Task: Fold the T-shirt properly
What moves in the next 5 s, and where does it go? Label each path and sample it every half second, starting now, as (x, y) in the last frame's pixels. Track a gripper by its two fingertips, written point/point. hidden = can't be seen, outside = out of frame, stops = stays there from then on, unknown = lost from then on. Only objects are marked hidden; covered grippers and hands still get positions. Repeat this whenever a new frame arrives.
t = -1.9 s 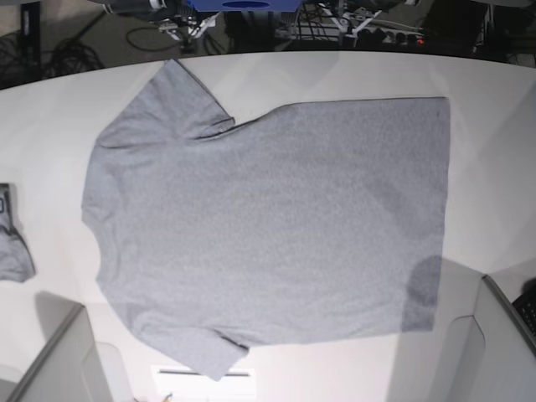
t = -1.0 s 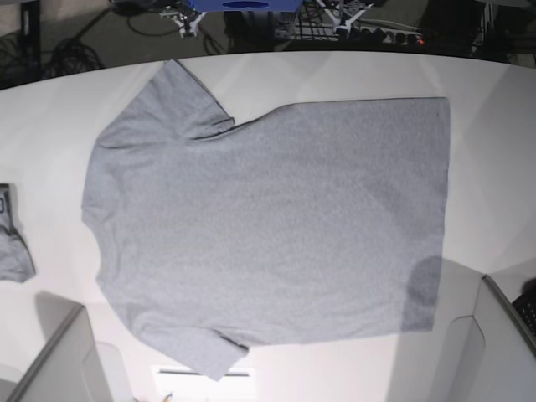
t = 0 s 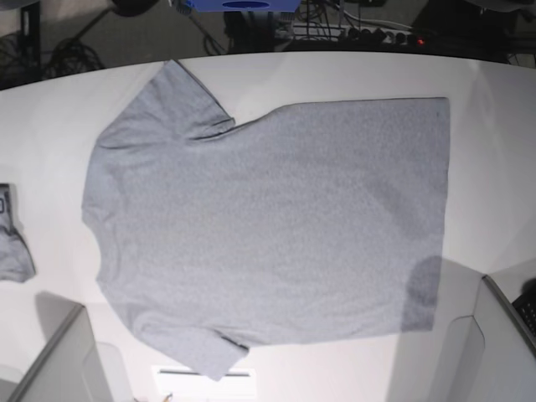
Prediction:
robot's left gripper: outside outside (420, 21)/(420, 21) (424, 63)/(424, 63) (469, 80)/(460, 82) (491, 106)/(468, 115) (485, 105)/(462, 114) (478, 105)/(457, 115) (454, 105)/(438, 117) (428, 118)/(421, 123) (438, 119)/(438, 119)
robot's right gripper: outside outside (101, 35)/(101, 35) (90, 116)/(90, 116) (95, 139)/(69, 128) (111, 141)/(93, 129) (134, 132)/(116, 122) (131, 124)/(128, 123) stops

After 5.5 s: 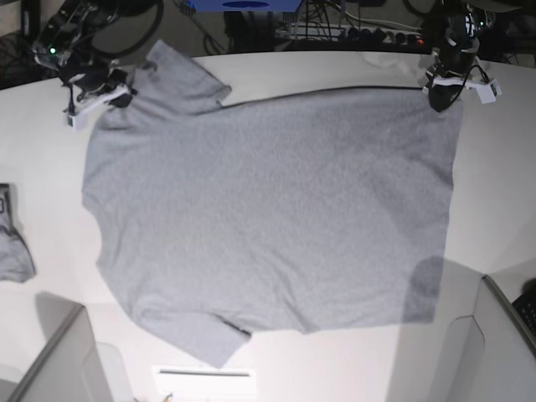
grey T-shirt: (265, 209) (263, 202) (263, 206) (263, 212) (264, 220) (265, 227) (265, 232) (265, 240) stops
robot's left gripper: (438, 109)/(437, 110) (433, 109)/(432, 109) (440, 131)/(439, 131) (451, 147)/(451, 147) (452, 170)/(452, 170) (451, 190)/(451, 190) (450, 196)/(449, 196) (454, 204)/(454, 204) (430, 217)/(429, 217) (440, 219)/(419, 226) (481, 154)/(447, 180)
robot's right gripper: (122, 108)/(121, 108) (114, 110)/(114, 110) (114, 134)/(114, 134) (128, 147)/(128, 147) (133, 172)/(132, 172) (145, 188)/(145, 187) (165, 209)/(165, 209) (166, 231)/(165, 231) (153, 230)/(152, 230) (152, 238)/(139, 229) (102, 189)/(88, 176)

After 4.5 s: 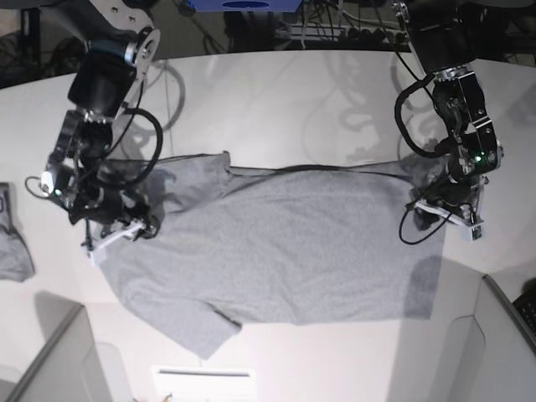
grey T-shirt: (265, 245) (265, 245) (265, 245) (265, 245) (265, 244) (266, 245) (266, 252) (268, 255) (284, 214) (285, 194) (284, 181)
robot's left gripper: (440, 219)/(419, 226) (481, 154)/(447, 180) (462, 138)/(447, 159) (462, 158)/(448, 179) (445, 165)/(445, 166) (454, 166)/(453, 167) (460, 191)/(458, 191) (464, 230)/(463, 231) (475, 146)/(474, 147) (476, 126)/(474, 127) (479, 104)/(478, 105)
robot's right gripper: (152, 238)/(139, 229) (102, 189)/(88, 176) (105, 152)/(95, 135) (105, 154)/(96, 137) (105, 169)/(98, 151) (104, 174)/(103, 170) (98, 206)/(98, 205) (92, 245)/(92, 244) (99, 170)/(99, 169) (85, 168)/(84, 167) (97, 114)/(96, 113)

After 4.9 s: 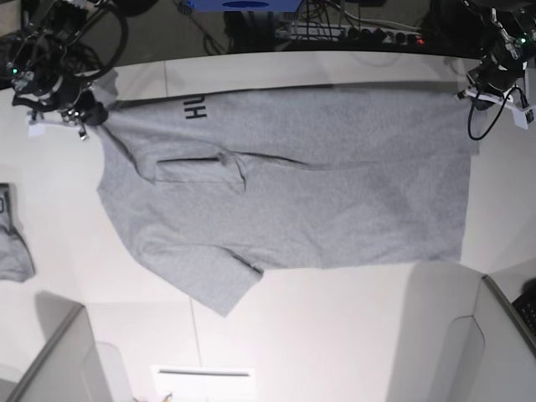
grey T-shirt: (284, 183) (284, 174) (284, 166) stops
robot's left gripper: (478, 105)/(477, 106) (480, 100)/(479, 100) (478, 86)/(477, 86) (478, 83)/(477, 84) (506, 73)/(477, 90) (509, 119)/(509, 119) (486, 138)/(486, 138) (501, 129)/(501, 129) (499, 132)/(499, 132) (513, 178)/(492, 196) (489, 222)/(466, 239)
robot's right gripper: (95, 125)/(94, 124) (99, 104)/(98, 103) (98, 97)/(98, 96) (96, 94)/(96, 93) (84, 104)/(76, 86) (114, 185)/(100, 171) (158, 268)/(137, 264) (152, 255)/(131, 254) (143, 250)/(143, 250) stops

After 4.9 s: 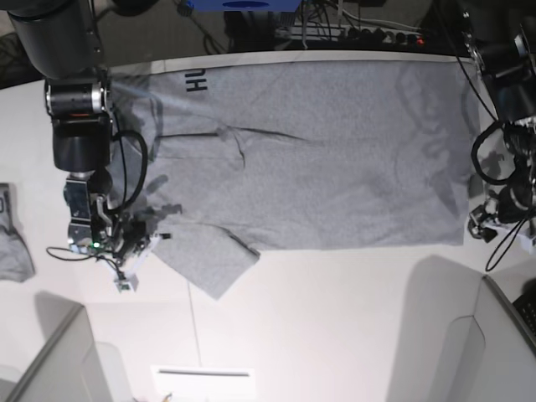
grey T-shirt: (283, 162) (283, 162) (283, 162) (283, 162) (282, 162) (281, 163) (277, 162) (273, 153) (271, 145) (269, 137) (269, 131)
robot's left gripper: (496, 218)/(473, 235) (477, 237)/(452, 252) (475, 233)/(449, 246) (451, 241)/(449, 241) (457, 244)/(456, 244) (469, 252)/(467, 252) (471, 244)/(469, 244) (479, 213)/(477, 213) (475, 208)/(474, 208) (483, 189)/(481, 189) (491, 174)/(489, 174)
robot's right gripper: (146, 251)/(145, 251) (146, 251)/(145, 251) (146, 251)/(146, 251) (146, 251)/(145, 251) (147, 260)/(147, 260) (139, 263)/(138, 263) (132, 250)/(131, 250) (128, 237)/(127, 237) (117, 234)/(116, 234) (109, 217)/(108, 218) (98, 211)/(97, 211)

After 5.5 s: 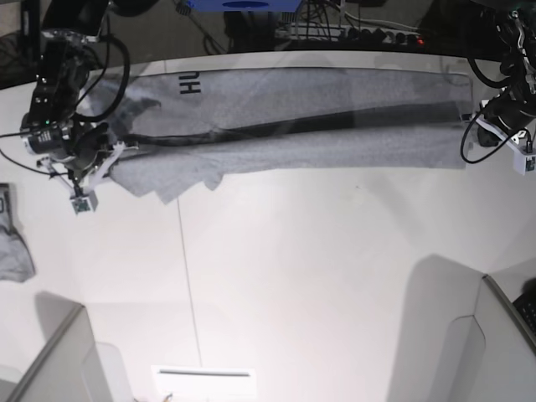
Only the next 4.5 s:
robot's left gripper: (483, 143)/(482, 143) (479, 120)/(478, 120) (475, 113)/(474, 114) (481, 114)/(464, 115) (474, 137)/(471, 138) (504, 126)/(503, 126) (502, 113)/(502, 113) (502, 112)/(502, 112) (501, 121)/(501, 121) (465, 119)/(465, 119)
robot's right gripper: (106, 179)/(106, 179) (91, 159)/(90, 160) (97, 140)/(97, 140) (103, 126)/(91, 127) (108, 159)/(107, 159) (133, 153)/(116, 155) (138, 144)/(134, 144) (132, 130)/(131, 131) (116, 115)/(115, 115) (122, 122)/(105, 124)

